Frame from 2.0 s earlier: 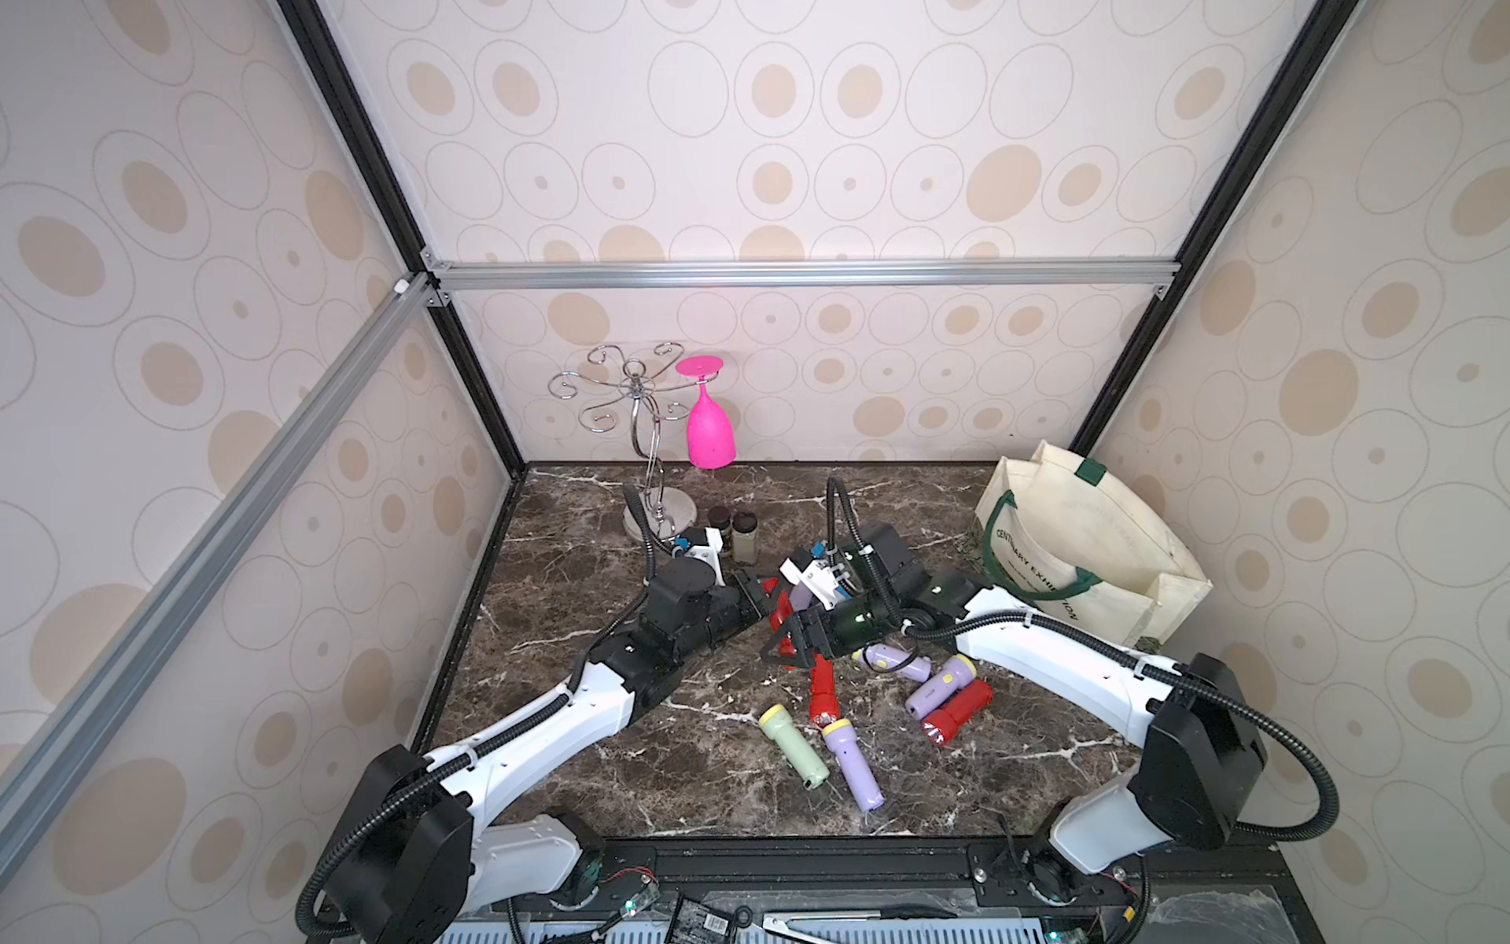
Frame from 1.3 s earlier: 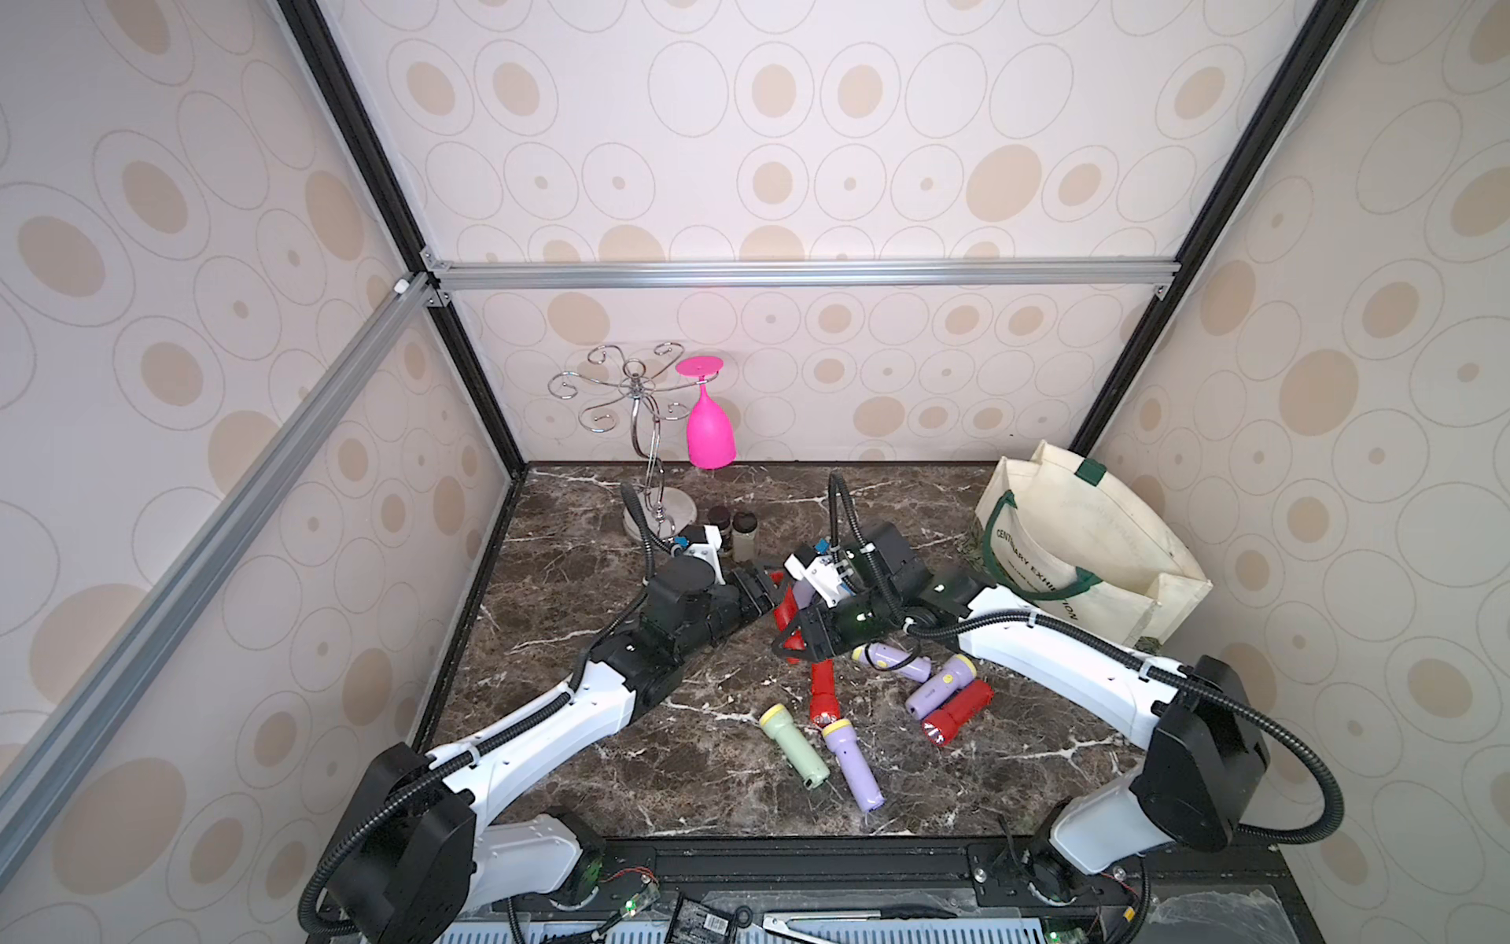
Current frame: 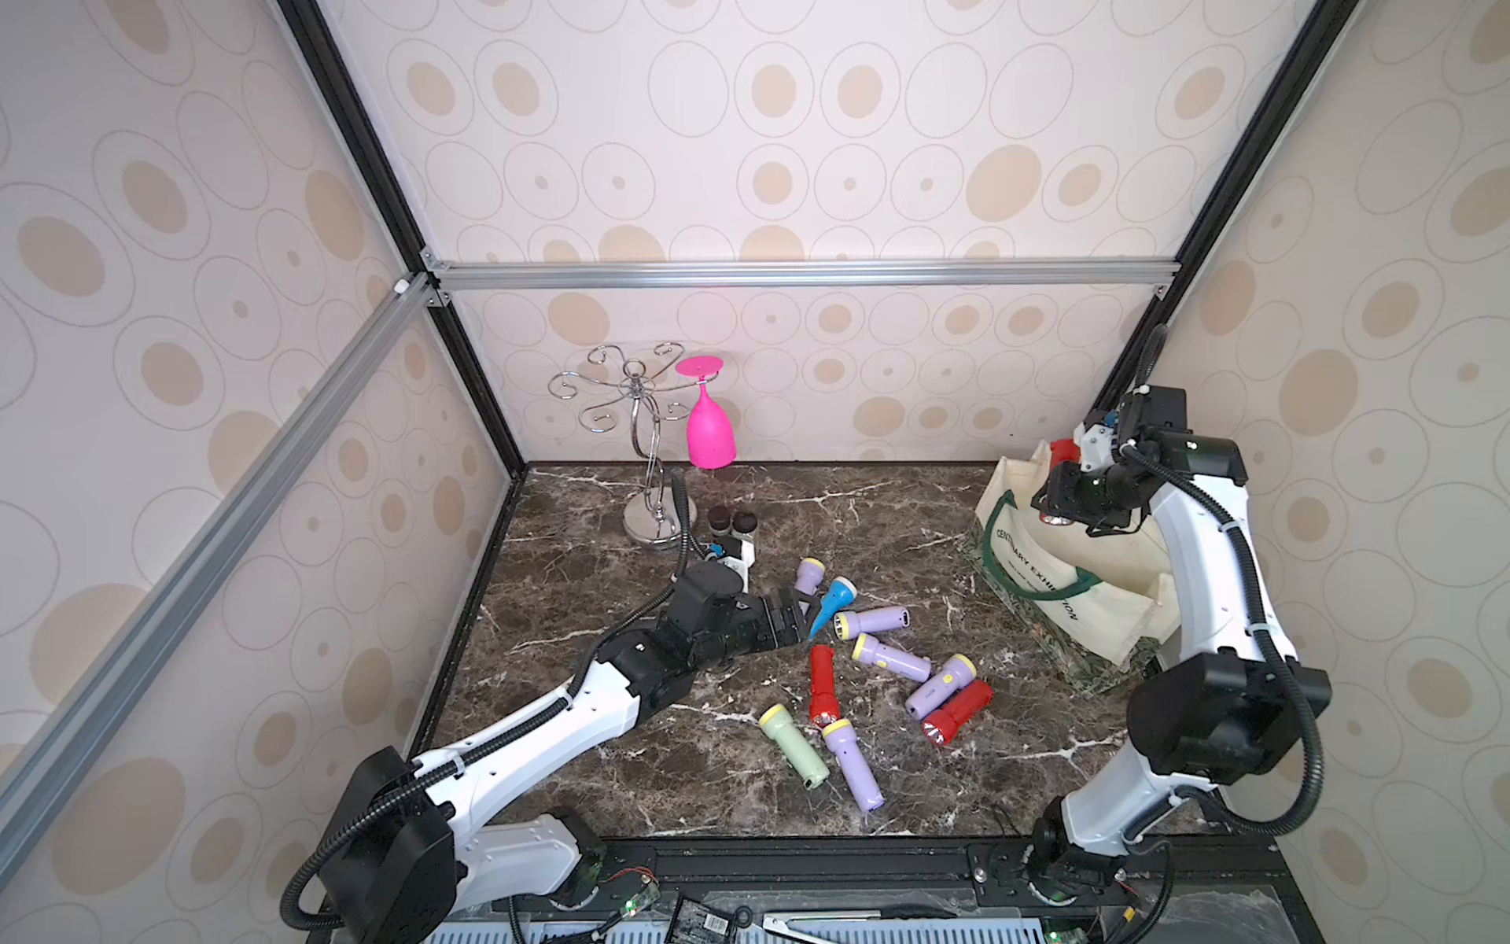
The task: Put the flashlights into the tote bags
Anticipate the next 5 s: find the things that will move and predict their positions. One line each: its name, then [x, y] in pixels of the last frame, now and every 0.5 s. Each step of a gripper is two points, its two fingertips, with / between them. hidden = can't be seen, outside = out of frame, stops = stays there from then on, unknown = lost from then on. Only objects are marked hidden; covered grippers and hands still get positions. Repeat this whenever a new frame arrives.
red flashlight: [1062, 481] [1070, 489] [1062, 504] [1045, 545] hidden hidden hidden hidden [1045, 545] stops
green flashlight: [793, 746] [793, 746] [793, 746] [793, 746] [793, 746] [793, 746] hidden hidden [788, 734] [782, 711] [811, 670]
robot's left gripper: [772, 619]/[820, 605] [755, 631]/[806, 618] [738, 650]/[791, 636] [740, 695]/[790, 679] [765, 745]/[807, 729] [782, 767]/[813, 753] [792, 766]/[822, 755] [787, 767]/[821, 754] [783, 765]/[804, 760] [771, 744]/[792, 741] [806, 686]/[824, 686]
robot's right gripper: [1034, 503]/[1059, 510] [1047, 510]/[1072, 518] [1037, 504]/[1074, 513] [984, 476]/[1035, 475] [882, 559]/[942, 538] [884, 613]/[940, 589] [898, 634]/[952, 608] [903, 640]/[958, 615] [887, 631]/[943, 614] [867, 630]/[921, 617] [837, 624]/[873, 615]

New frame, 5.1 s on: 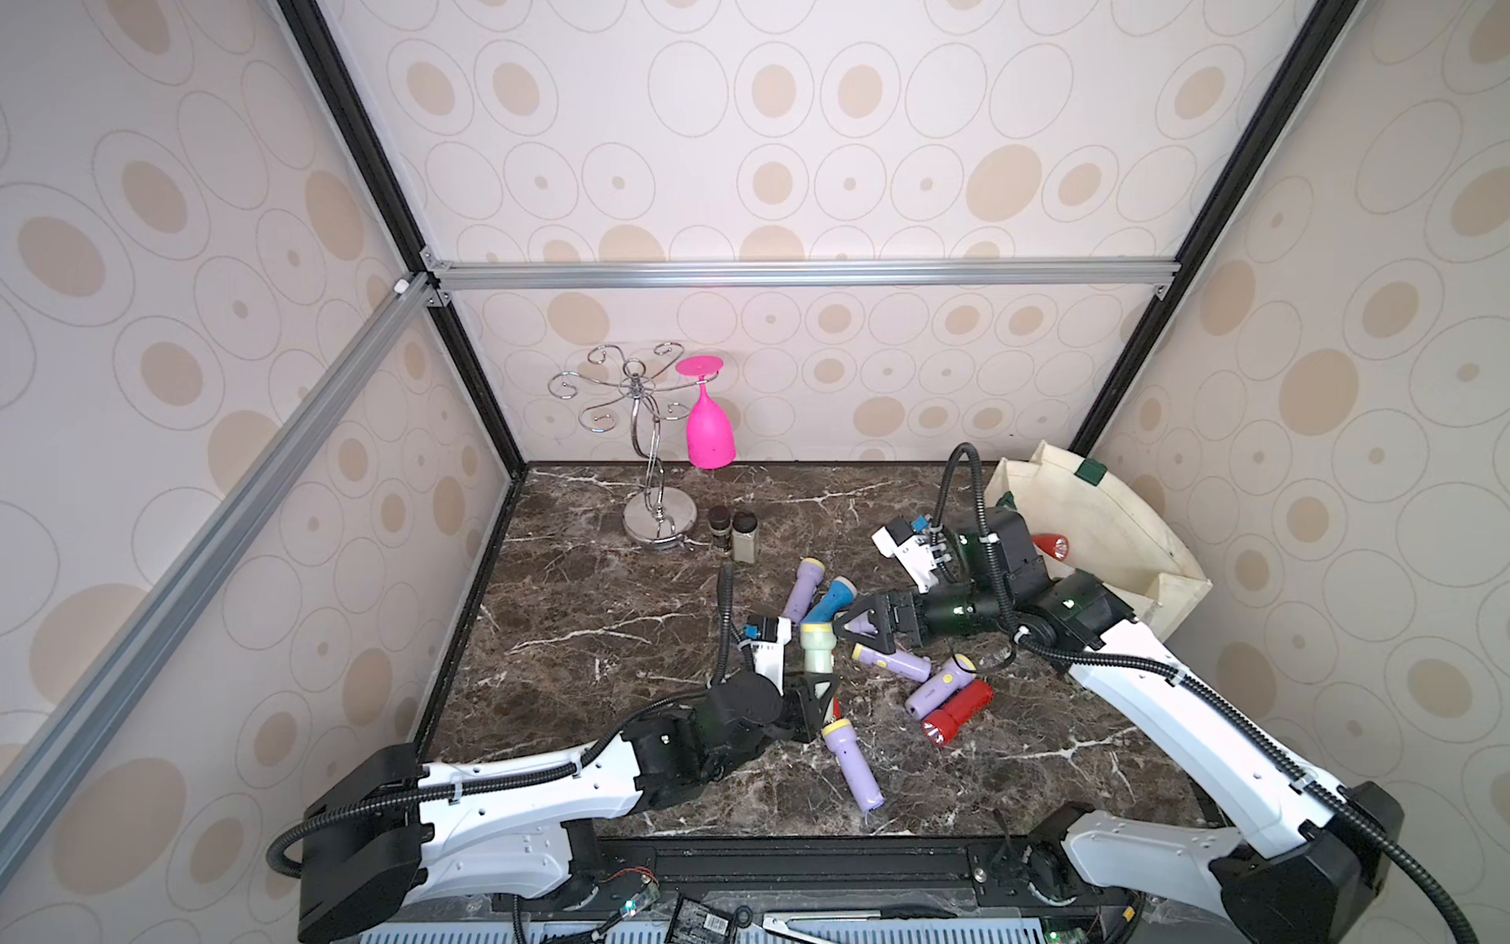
green flashlight: [819, 661] [856, 659] [893, 623] [929, 578] [965, 533] [1062, 493] [1069, 512] [1071, 514] hidden hidden hidden
robot's left gripper: [818, 679]/[837, 680] [863, 663]/[879, 667] [871, 661]/[887, 665] [870, 654]/[898, 661] [824, 654]/[876, 662] [826, 665]/[882, 677] [834, 679]/[890, 690] [833, 683]/[889, 692] [831, 682]/[887, 690] [820, 681]/[876, 685] [822, 698]/[873, 697]
robot's right gripper: [837, 626]/[869, 618] [839, 609]/[854, 602] [844, 623]/[855, 619] [852, 618]/[862, 614] [945, 496]/[968, 499] [1047, 462]/[1076, 468] [1053, 477]/[1082, 481] [1058, 481]/[1086, 486] [1053, 477]/[1099, 486] [993, 430]/[1054, 434] [891, 471]/[953, 463]

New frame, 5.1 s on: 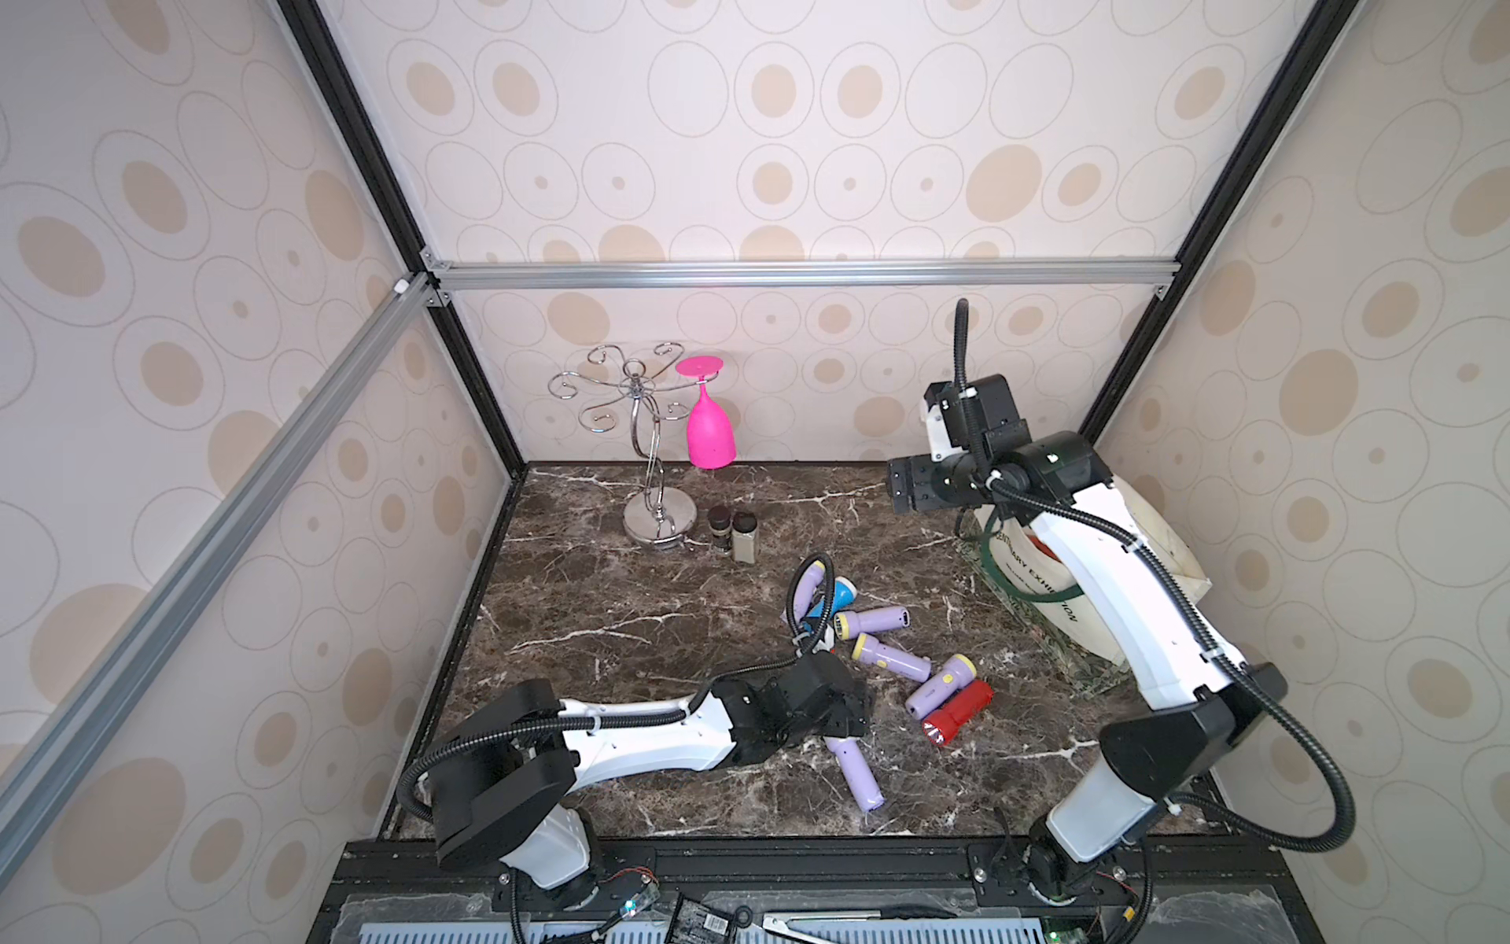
purple flashlight: [852, 765] [852, 765] [852, 765] [852, 765] hidden hidden hidden [833, 649] [842, 647] [852, 643] [906, 601]
robot's left gripper: [821, 699]/[872, 698] [831, 710]/[878, 706] [821, 745]/[872, 745] [833, 770]/[884, 774] [843, 791]/[879, 795] [827, 790]/[849, 790] [802, 748]/[823, 747] [824, 672]/[844, 675] [846, 665]/[866, 670] [847, 663]/[867, 667] [818, 654]/[876, 662]
robot's right gripper: [890, 485]/[951, 477] [896, 584]/[954, 577] [904, 621]/[961, 614] [909, 635]/[968, 627] [920, 633]/[980, 624] [924, 631]/[984, 625] [901, 644]/[954, 639] [830, 637]/[851, 634] [814, 624]/[822, 624] [817, 620]/[825, 618] [873, 571]/[893, 568]

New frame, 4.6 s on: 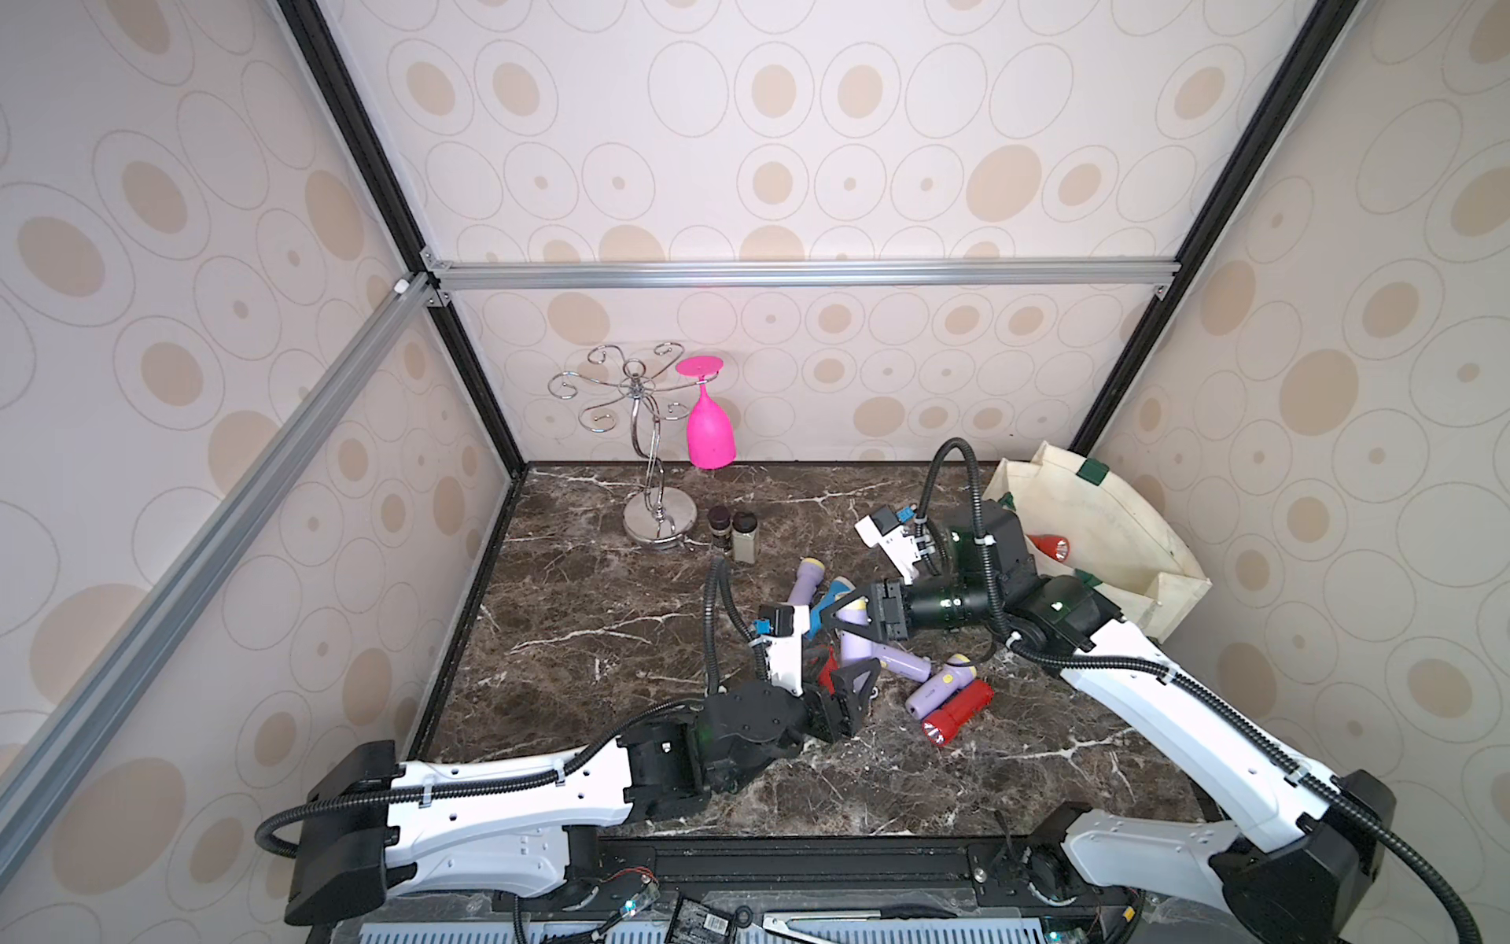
purple flashlight: [854, 642] [930, 576] [1020, 487] [1071, 490] [1079, 514] hidden hidden hidden hidden hidden hidden
robot's left gripper: [835, 655]/[878, 664] [813, 658]/[872, 665] [820, 664]/[880, 671] [826, 664]/[887, 672] [831, 661]/[892, 670] [819, 658]/[882, 662] [811, 655]/[872, 654] [819, 670]/[868, 663] [824, 691]/[872, 681] [821, 708]/[865, 698] [822, 709]/[855, 701]
robot's right gripper: [824, 616]/[835, 613] [895, 536]/[918, 535] [996, 452]/[1024, 456] [1061, 455]/[1091, 461] [1057, 495]/[1084, 503] [1045, 501]/[1071, 509] [1034, 476]/[1079, 490] [943, 453]/[993, 458] [886, 565]/[941, 560] [896, 602]/[952, 598] [901, 602]/[957, 600]

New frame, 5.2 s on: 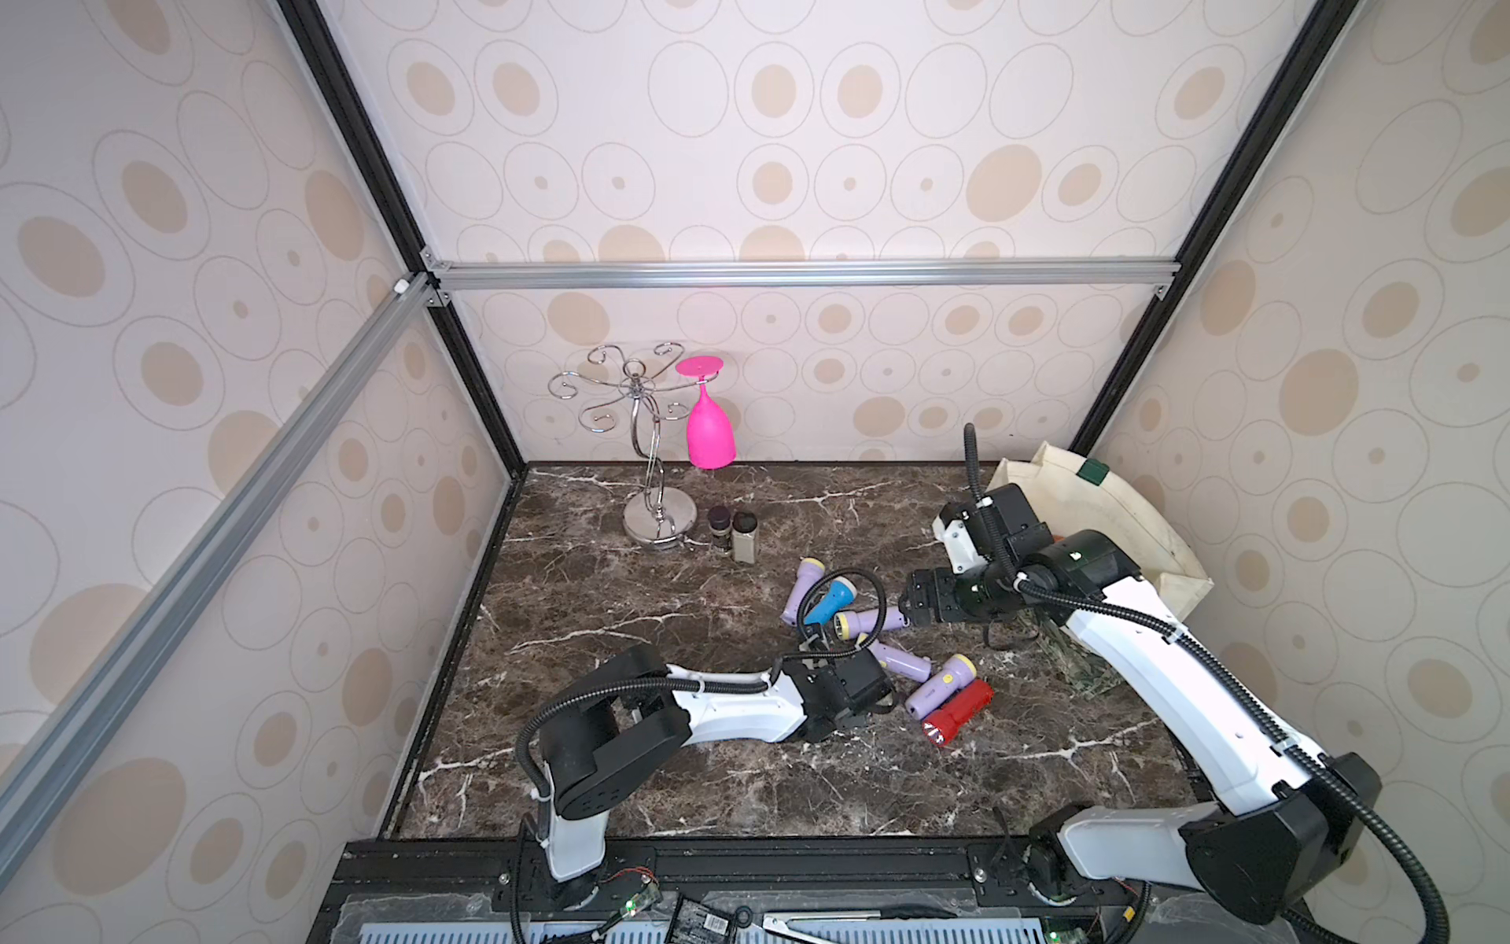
red flashlight: hidden hidden [819, 649] [846, 616] [865, 603] [874, 598] [919, 562] [970, 517] [1018, 481] [1060, 479] [1051, 509]
robot's left gripper: [822, 709]/[850, 702] [802, 716]/[826, 709] [817, 671]/[839, 667] [845, 637]/[867, 639] [871, 626]/[892, 631] [877, 620]/[898, 624] [846, 624]/[890, 629] [824, 636]/[871, 639] [821, 640]/[871, 642] [832, 633]/[884, 638] [840, 629]/[895, 637]
robot's right gripper: [902, 606]/[958, 604] [905, 633]/[958, 631] [876, 626]/[918, 625] [850, 598]/[869, 597] [844, 592]/[854, 595] [852, 592]/[858, 591] [888, 556]/[903, 555] [953, 510]/[973, 512] [996, 467]/[1018, 470] [1054, 470]/[1077, 474] [1036, 508]/[1058, 512]

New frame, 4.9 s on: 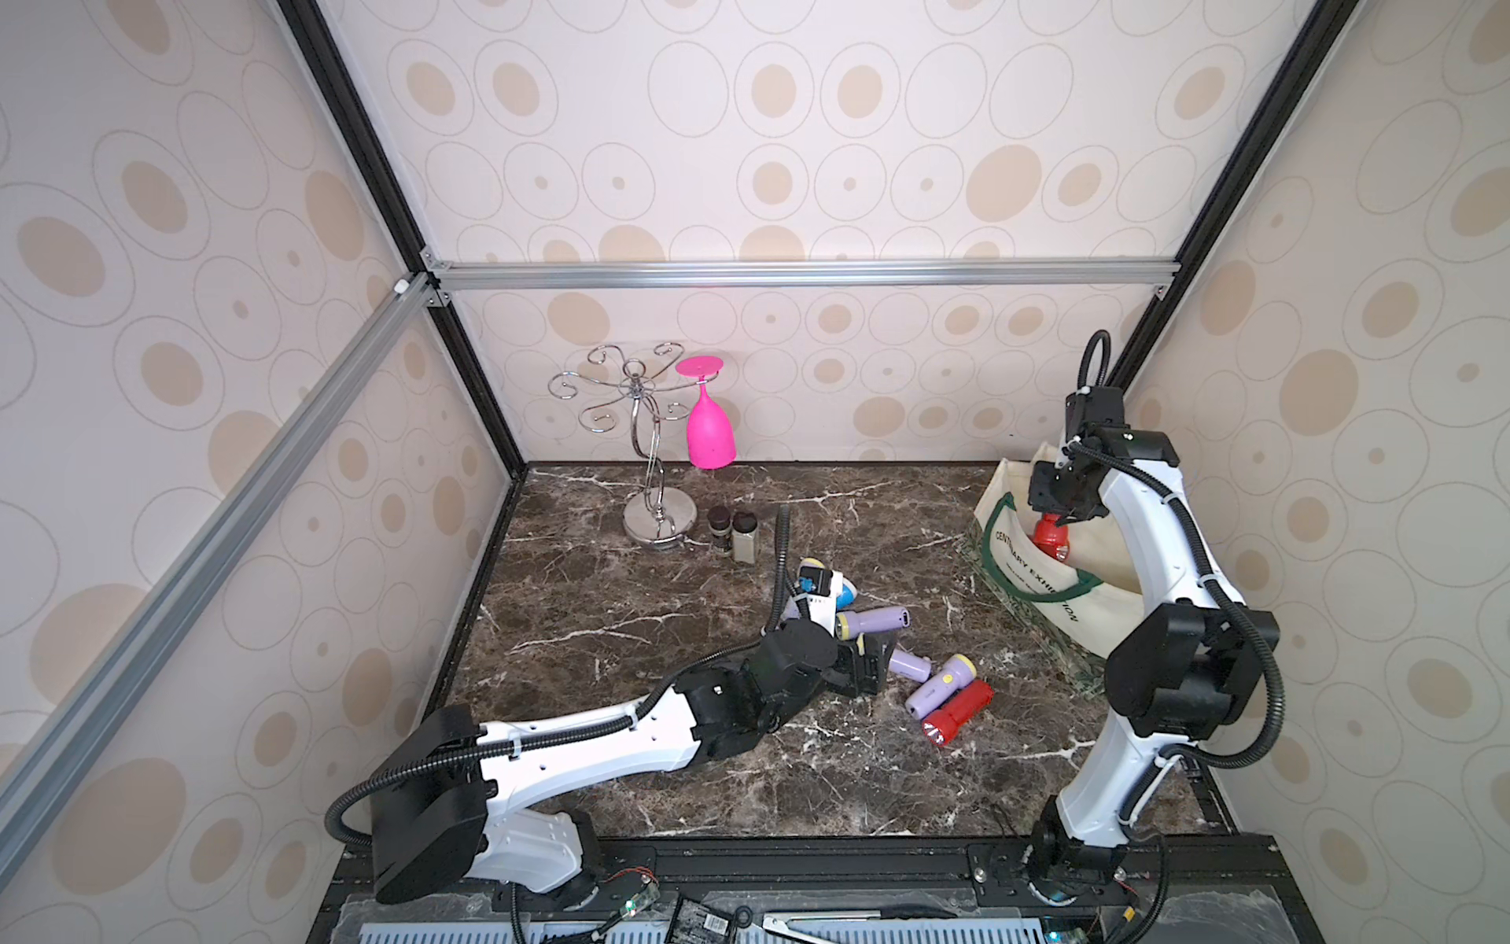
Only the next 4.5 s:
robot's left gripper: [841, 629]/[896, 638] [835, 629]/[889, 635] [817, 621]/[867, 621] [793, 610]/[838, 604] [778, 591]/[818, 588] [788, 591]/[823, 591] [784, 608]/[811, 608] [788, 610]/[806, 610] [787, 596]/[805, 594] [820, 595]/[837, 594]
robot's right gripper: [1040, 502]/[1061, 505] [1027, 508]/[1058, 515] [1020, 470]/[1069, 482] [944, 461]/[994, 466] [898, 555]/[951, 552] [881, 598]/[932, 594] [878, 600]/[929, 597] [874, 602]/[925, 601] [865, 602]/[914, 600] [841, 586]/[881, 586]

